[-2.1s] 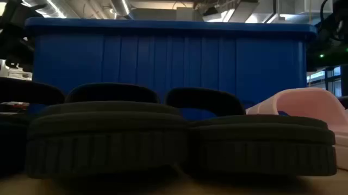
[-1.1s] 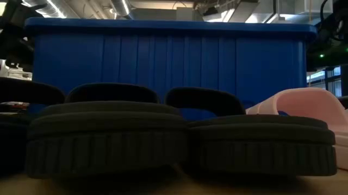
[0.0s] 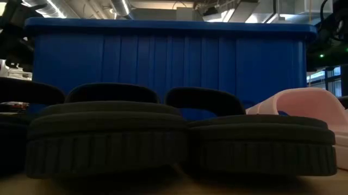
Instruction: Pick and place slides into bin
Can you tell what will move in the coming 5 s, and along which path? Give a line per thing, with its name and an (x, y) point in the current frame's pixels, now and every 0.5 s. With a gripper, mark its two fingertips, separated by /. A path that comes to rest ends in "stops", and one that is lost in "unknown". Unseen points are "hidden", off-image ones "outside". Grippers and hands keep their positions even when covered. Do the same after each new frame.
blue plastic bin: (170, 77) (170, 77) (170, 77) (170, 77) (170, 77) (173, 77) (184, 76) stops

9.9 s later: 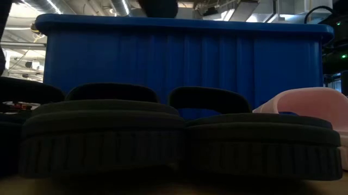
black slide sandal: (158, 4) (156, 27) hidden hidden hidden hidden hidden hidden hidden hidden hidden
left gripper: outside (146, 28)/(152, 28) (145, 52)/(151, 52) (143, 81)/(149, 81) (142, 97)/(148, 97) (141, 101)/(148, 101) (140, 103)/(148, 103) (134, 94)/(151, 94) (130, 73)/(148, 73) (123, 26)/(134, 28) outside

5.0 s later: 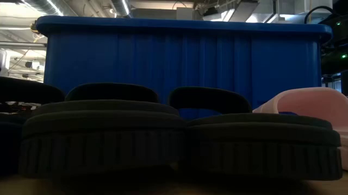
black slide sandal: (15, 125) (15, 125) (15, 125) (15, 125) (16, 121) (16, 117) (16, 95) hidden (171, 1) (165, 10) (158, 21)
left gripper: outside outside outside (1, 97)/(17, 94) (3, 102)/(13, 100) (3, 102)/(12, 100) (10, 76)/(18, 74) outside outside outside (152, 19)/(158, 19)

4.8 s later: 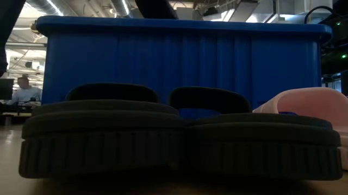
left gripper: (153, 8)/(160, 8) (149, 37)/(156, 37) (145, 66)/(151, 66) (140, 89)/(146, 89) (138, 98)/(145, 98) (138, 99)/(146, 99) (138, 99)/(148, 99) (137, 93)/(150, 93) (136, 84)/(153, 84) (137, 57)/(156, 57) (141, 19)/(164, 20)

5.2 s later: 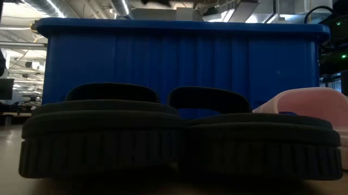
dark olive slide sandal: (104, 131) (104, 131) (104, 131) (104, 131) (75, 124) (67, 86) hidden hidden (184, 16) hidden hidden
dark olive slide sandal: (254, 137) (254, 137) (254, 137) (254, 137) (254, 137) (253, 137) (269, 140) stops
left gripper: (144, 4)/(169, 6) outside outside (94, 97)/(103, 93) (94, 112)/(102, 109) (91, 91)/(98, 89) outside outside (175, 10)/(182, 9) (184, 53)/(191, 53) (189, 78)/(195, 78)

